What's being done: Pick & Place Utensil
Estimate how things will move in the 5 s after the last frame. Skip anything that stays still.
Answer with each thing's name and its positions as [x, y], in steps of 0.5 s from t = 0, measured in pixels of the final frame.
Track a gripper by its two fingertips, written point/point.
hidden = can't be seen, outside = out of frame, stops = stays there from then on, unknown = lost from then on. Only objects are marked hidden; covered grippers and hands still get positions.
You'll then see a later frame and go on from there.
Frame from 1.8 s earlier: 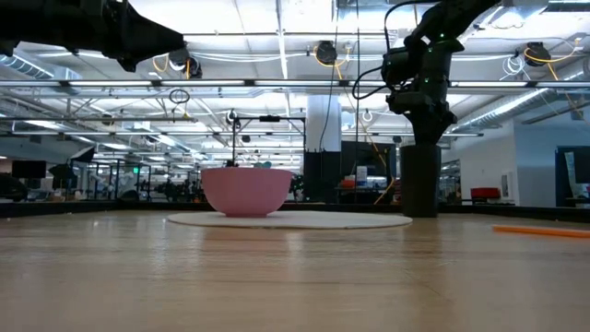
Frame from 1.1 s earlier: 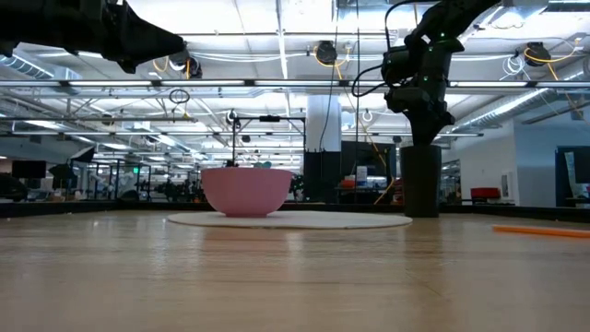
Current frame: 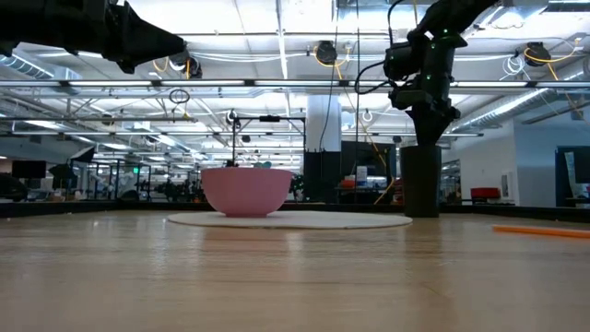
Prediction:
tall black cup: [420, 181] [420, 181] [421, 181] [424, 178] [409, 163] [386, 140] [373, 130] [351, 123] [341, 146] [334, 161] [324, 164]
robot's right gripper: [426, 153]/[433, 155] [435, 164]/[442, 165] [436, 165]/[438, 165] [437, 164]/[437, 164] [420, 150]/[420, 150] [398, 126]/[398, 126] [388, 120]/[388, 120] [362, 107]/[362, 107] [353, 133]/[353, 133] [343, 147]/[343, 147] [336, 149]/[336, 149]

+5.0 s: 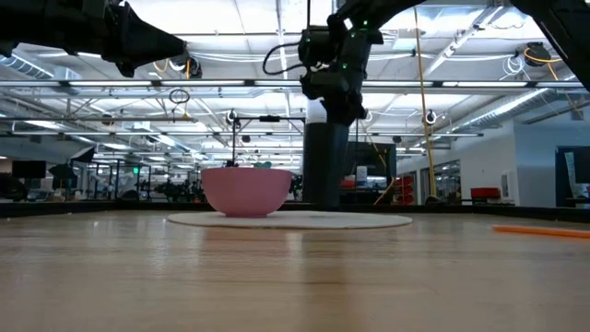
tall black cup: [324, 164] [326, 168] [327, 172] stops
robot's left gripper: [183, 47]/[183, 42] [185, 49]/[184, 44] [188, 57]/[188, 52] [188, 56]/[188, 52] [188, 56]/[188, 52] [188, 57]/[188, 52] [188, 57]/[188, 52] [186, 69]/[185, 65] [182, 69]/[178, 64] [167, 72]/[159, 67] [164, 66]/[155, 62]
robot's right gripper: [336, 149]/[336, 149] [338, 160]/[338, 160] [339, 160]/[339, 160] [337, 159]/[338, 159] [337, 158]/[340, 160] [337, 153]/[340, 155] [340, 126]/[343, 129] [358, 80]/[359, 83] [385, 55]/[385, 61] [397, 34]/[392, 40] [425, 23]/[419, 30]

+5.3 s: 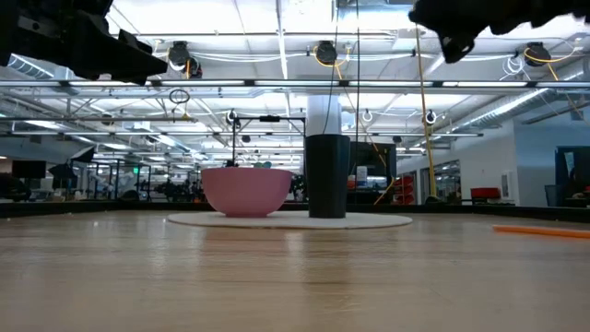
robot's right gripper: [414, 12]/[408, 21] [433, 58]/[431, 64] [447, 48]/[443, 55] [492, 107]/[494, 109] [518, 142]/[521, 143] [519, 188]/[525, 187] [520, 222]/[529, 221] [528, 244]/[540, 244] [542, 247]/[550, 246] [552, 247]/[552, 247] [552, 246]/[552, 246]

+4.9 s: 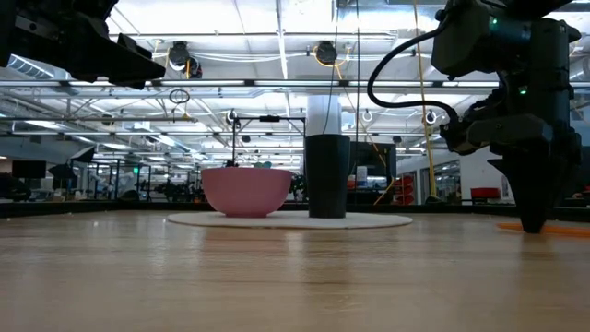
orange straw: [555, 231] [556, 208] [533, 181] [510, 153] [456, 119] [402, 85] [356, 56] [339, 49] [335, 80] [323, 107] [330, 124]
robot's right gripper: [552, 248]/[552, 248] [538, 222]/[538, 222] [478, 171]/[478, 171] [433, 133]/[433, 133] [384, 85]/[384, 85] [345, 40]/[345, 40] outside outside [340, 13]/[340, 13] [321, 49]/[321, 49] [328, 68]/[328, 68]

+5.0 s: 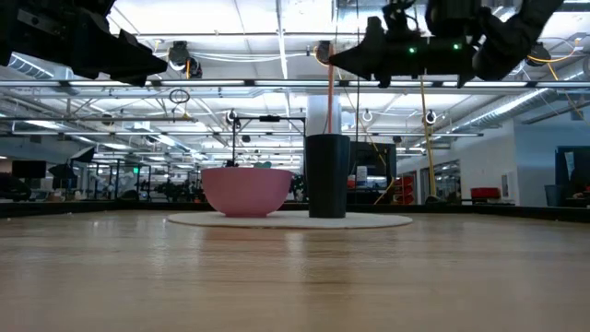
orange straw: [330, 124] [343, 136] [335, 138] [334, 138] [333, 138] [337, 137] [345, 136] stops
robot's left gripper: [164, 63]/[155, 59] [165, 63]/[155, 59] [165, 62]/[155, 59] [165, 63]/[155, 59] [165, 63]/[155, 59] [164, 64]/[155, 60] [164, 64]/[155, 60] [163, 56]/[152, 51] [183, 41]/[177, 37] [201, 56]/[197, 52] [178, 48]/[174, 44]
robot's right gripper: [328, 68]/[328, 68] [345, 81]/[345, 81] [339, 89]/[339, 89] [337, 95]/[337, 95] [336, 95]/[338, 98] [345, 61]/[347, 67] [357, 36]/[359, 43] outside/[367, 4] outside [432, 40]/[421, 50] [433, 66]/[423, 74]

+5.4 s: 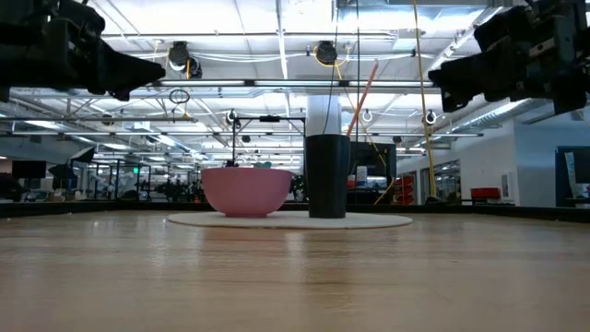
robot's left gripper: [165, 72]/[162, 68] [158, 70]/[154, 66] [153, 77]/[149, 74] [150, 81]/[145, 77] [149, 78]/[143, 74] [151, 91]/[146, 87] stops
robot's right gripper: [438, 73]/[428, 81] [468, 48]/[454, 57] [471, 63]/[459, 71] [478, 74]/[466, 80] [483, 67]/[470, 74] [468, 78]/[459, 84] [470, 97]/[461, 103] stops

